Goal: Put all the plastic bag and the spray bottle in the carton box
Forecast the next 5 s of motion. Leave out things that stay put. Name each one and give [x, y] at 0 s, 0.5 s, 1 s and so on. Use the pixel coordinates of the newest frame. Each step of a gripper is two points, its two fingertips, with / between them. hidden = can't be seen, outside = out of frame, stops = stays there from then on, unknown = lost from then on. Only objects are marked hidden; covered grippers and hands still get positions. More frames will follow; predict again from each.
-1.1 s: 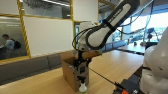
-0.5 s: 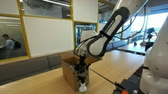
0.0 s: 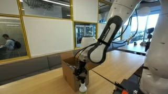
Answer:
white and yellow spray bottle: [83, 89] [82, 89] [82, 89] [82, 89] [82, 89] [83, 89] [86, 86] [90, 80] [95, 68] [95, 55] [90, 48]
gripper: [85, 74]/[78, 78] [83, 78]/[76, 83] [84, 81]/[79, 87] [84, 78]/[80, 84] [84, 78]/[79, 83] [82, 81]/[80, 83] [85, 81]/[84, 83] [90, 75]/[88, 77] [93, 60]/[91, 62] [93, 46]/[91, 48] [89, 40]/[87, 42]

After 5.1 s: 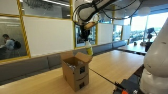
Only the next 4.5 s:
white and yellow spray bottle: [88, 46] [81, 49] [77, 57] [77, 64] hidden hidden hidden hidden hidden hidden
gripper: [87, 39]/[85, 41] [80, 42]/[78, 44] [77, 50]/[75, 52] [76, 56]/[74, 58] [77, 67]/[75, 68] [77, 65]/[73, 68] [78, 57]/[73, 60] [85, 46]/[80, 49] [99, 40]/[92, 43] [112, 48]/[105, 51]

